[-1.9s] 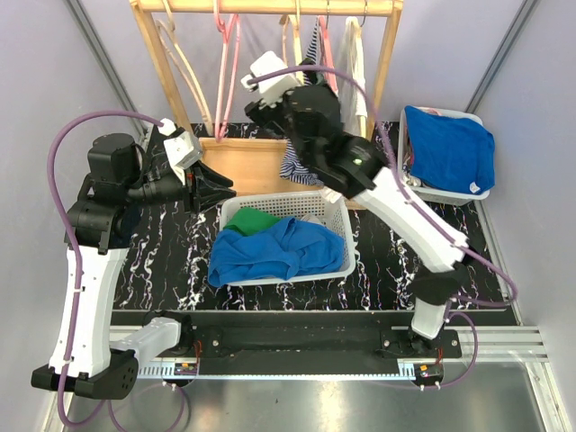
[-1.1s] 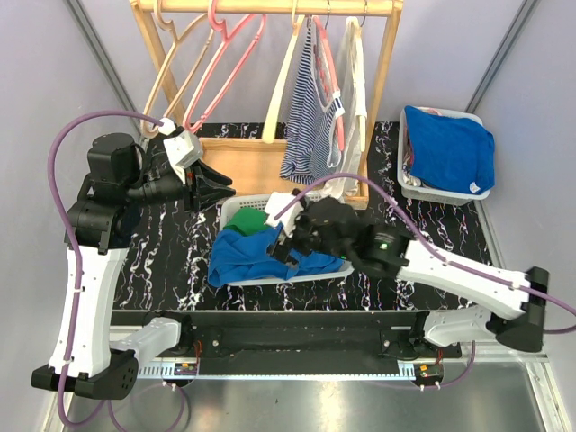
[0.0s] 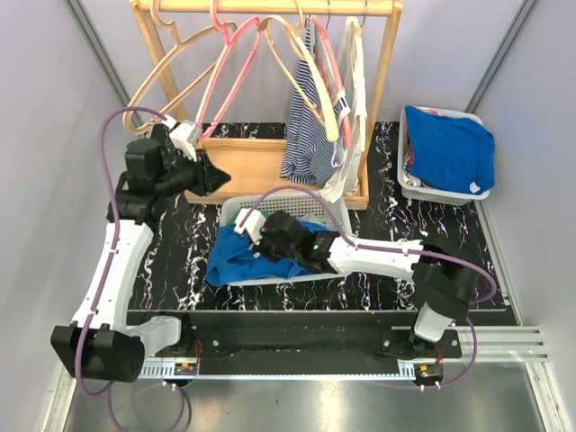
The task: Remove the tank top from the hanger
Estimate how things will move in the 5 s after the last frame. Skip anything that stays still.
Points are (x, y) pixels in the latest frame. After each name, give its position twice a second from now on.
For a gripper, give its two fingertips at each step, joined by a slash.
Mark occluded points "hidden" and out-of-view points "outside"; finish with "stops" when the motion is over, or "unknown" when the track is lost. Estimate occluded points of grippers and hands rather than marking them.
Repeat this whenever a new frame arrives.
blue garment: (273, 252) (285, 246) stops
wide cream hanger: (303, 72) (300, 72) (299, 74) (296, 75) (305, 74) (306, 73) (302, 72) (298, 75) (289, 74) (270, 74) (259, 73)
robot's left gripper: (226, 175)/(231, 177) (242, 183)/(246, 184) (250, 179)/(253, 182) (254, 177)/(256, 181) (266, 179)/(268, 182) stops
robot's right gripper: (259, 246)/(259, 246) (305, 212)/(305, 212) (286, 237)/(310, 216) (312, 118)/(344, 104) (295, 78)/(328, 70) (291, 69)/(324, 60) (284, 70)/(314, 62) (282, 71)/(306, 65) (273, 81)/(288, 78) (251, 85)/(266, 80) (231, 100)/(258, 88)

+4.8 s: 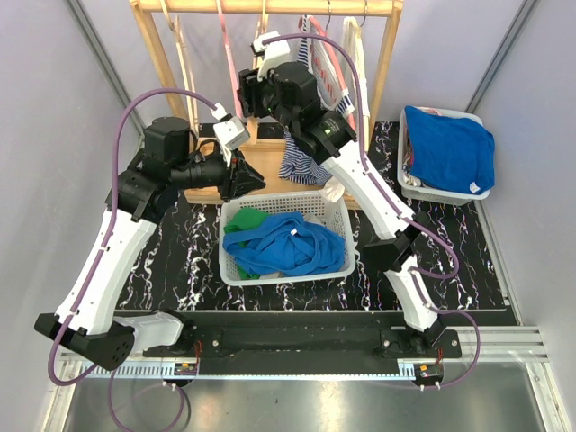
blue and white striped tank top: (314, 121) (312, 121) (312, 121) (312, 121) (307, 121) (305, 120) (295, 117) (299, 120) (342, 134) (366, 162) (323, 199)
pink wavy hanger with metal hook: (333, 76) (330, 76) (331, 76) (331, 76) (321, 78) (323, 77) (303, 77) (309, 81) (368, 101) (400, 132) (327, 164)
wide cream hanger: (258, 74) (260, 70) (260, 70) (262, 70) (260, 72) (268, 74) (270, 74) (270, 73) (277, 72) (267, 72) (265, 72)
robot's left gripper: (264, 180)/(266, 184) (264, 180)/(266, 184) (263, 180)/(265, 184) (263, 181)/(265, 185) (266, 190)/(268, 193) (266, 189)/(268, 192) (266, 188)/(268, 192) (262, 188)/(264, 191) (252, 183)/(256, 188) (240, 179)/(246, 190) (232, 180)/(237, 193)
robot's right gripper: (237, 94)/(256, 87) (247, 90)/(278, 75) (300, 49)/(336, 38) (307, 58)/(340, 49) (312, 71)/(321, 68) (309, 89)/(319, 86) (302, 77)/(305, 75) (298, 82)/(301, 81) (375, 109)/(379, 107) (416, 159)/(419, 156) (358, 180)/(360, 176)

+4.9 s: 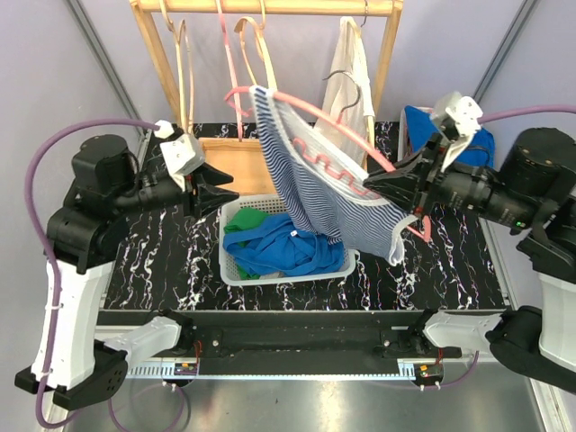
blue and white striped tank top: (329, 191) (299, 229) (301, 241) (301, 240) (297, 242) (297, 243) (288, 243) (278, 239) (270, 220) (266, 214) (264, 214)
pink wavy hanger with metal hook: (335, 155) (301, 197) (286, 219) (283, 218) (279, 222) (277, 224) (270, 224) (255, 214) (242, 188) (237, 181) (234, 183)
wide cream hanger: (261, 72) (277, 72) (272, 72) (265, 72) (266, 72) (276, 72) stops
robot's left gripper: (234, 180)/(239, 193) (222, 180)/(226, 194) (231, 198)/(233, 209) (231, 199)/(234, 211) (224, 189)/(231, 213) (224, 190)/(231, 214) (230, 195)/(233, 205) (227, 195)/(227, 196) (212, 165)/(212, 166) (205, 161)/(206, 162) (200, 165)/(201, 166)
robot's right gripper: (365, 178)/(367, 175) (317, 205)/(319, 202) (304, 226)/(305, 223) (298, 226)/(299, 222) (296, 230)/(297, 226) (296, 232)/(296, 228) (294, 229)/(294, 225) (297, 195)/(315, 172) (313, 168)/(341, 149) (292, 170)/(314, 156) (298, 166)/(317, 156)

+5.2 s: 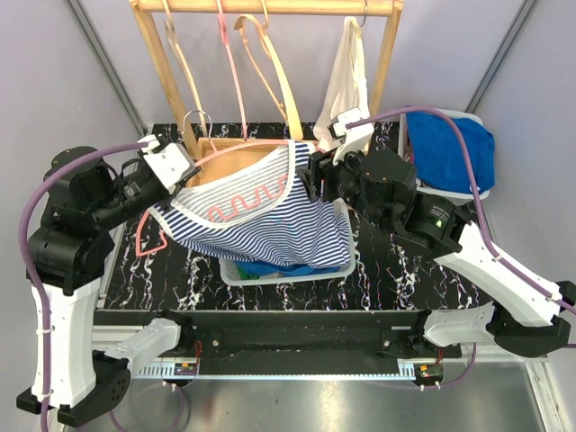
blue and white striped tank top: (263, 214) (266, 210) (270, 203) (277, 203) (274, 216) (276, 227) (279, 232) (278, 233) (279, 234) (281, 236) (284, 229)
pink wavy hanger with metal hook: (232, 184) (237, 179) (241, 176) (246, 171) (250, 174) (260, 179) (267, 185) (262, 189) (263, 194) (265, 202) (291, 192)
robot's left gripper: (200, 164)/(200, 165) (203, 161)/(203, 162) (206, 155)/(206, 156) (211, 152)/(212, 153) (209, 152)/(210, 153) (233, 154)/(233, 155) (245, 164)/(245, 165) (242, 160)/(242, 161) (243, 163)/(244, 164) (243, 167)/(244, 170) (230, 117)/(253, 159)
robot's right gripper: (297, 169)/(319, 159) (292, 165)/(303, 160) (325, 144)/(325, 144) (368, 149)/(368, 149) (358, 177)/(359, 177) (358, 172)/(377, 148) (303, 174)/(316, 146) (308, 194)/(317, 167) (303, 190)/(309, 174) (305, 189)/(305, 188) (346, 171)/(347, 171)

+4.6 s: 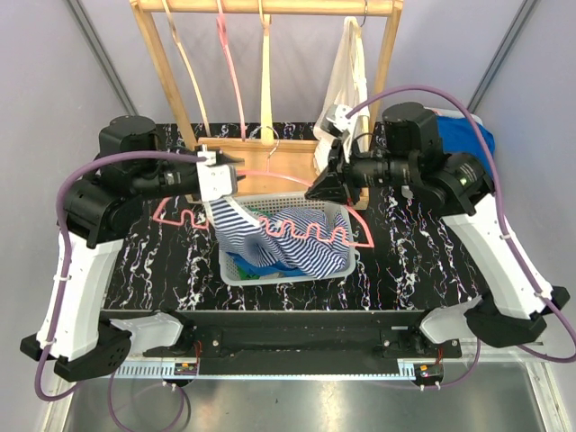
blue and white striped tank top: (281, 237) (284, 228) (287, 223) (289, 225) (292, 232) (292, 236) (291, 235) (288, 231) (284, 227) (291, 235) (292, 236)
pink wavy hanger with metal hook: (265, 203) (294, 191) (315, 182) (323, 186) (329, 210) (327, 214) (328, 215) (344, 213) (378, 194) (379, 154) (337, 93)
wide cream hanger: (266, 74) (264, 74) (265, 74) (269, 73) (271, 72) (275, 71) (279, 70) (275, 72) (275, 72) (273, 72) (268, 73)
robot's left gripper: (243, 162)/(245, 174) (231, 119)/(254, 161) (246, 153)/(266, 185) (225, 165)/(251, 192) (252, 186)/(269, 209) (262, 190)/(270, 203) (268, 194)/(268, 194) (251, 190)/(251, 190) (233, 188)/(233, 188) (244, 206)/(258, 231) (239, 231)/(253, 258)
robot's right gripper: (308, 192)/(308, 191) (353, 167)/(353, 166) (330, 181)/(331, 181) (362, 182)/(362, 182) (357, 201)/(358, 200) (350, 205)/(350, 204) (346, 205)/(347, 204) (369, 209)/(370, 209) (416, 196)/(416, 196) (414, 160)/(414, 160) (391, 107)/(392, 106)

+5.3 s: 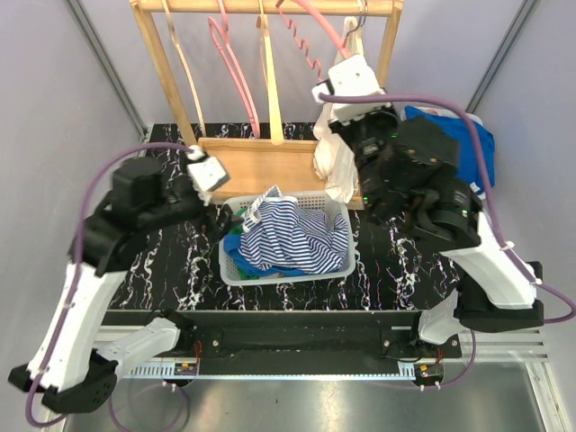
pink wavy hanger with metal hook: (331, 58) (331, 81) (306, 78) (297, 68) (301, 69) (305, 70) (303, 70) (296, 73) (298, 75) (299, 77) (307, 77)
wide cream hanger: (270, 74) (267, 74) (263, 74) (267, 74) (267, 72) (266, 69) (270, 70) (257, 73) (246, 70) (245, 69) (260, 72)
plain pink hanger: (236, 71) (234, 72) (233, 72) (228, 72) (229, 72) (231, 72) (234, 72) (227, 72) stops
robot's left gripper: (223, 186)/(244, 219) (194, 180)/(222, 215) (182, 166)/(215, 199) (183, 164)/(216, 196) (182, 163)/(216, 194) (184, 163)/(217, 194) (187, 162)/(220, 191) (209, 182)/(238, 202) (212, 167)/(242, 182) (224, 156)/(251, 177) (167, 177)/(198, 192)
robot's right gripper: (372, 95)/(373, 95) (365, 114)/(365, 114) (333, 98)/(334, 98) (322, 79)/(323, 79) (327, 72)/(328, 71) (322, 69)/(323, 69) (318, 69)/(319, 69) (291, 96)/(305, 90) (280, 130)/(316, 116) (301, 159)/(336, 148) (331, 139)/(372, 133)

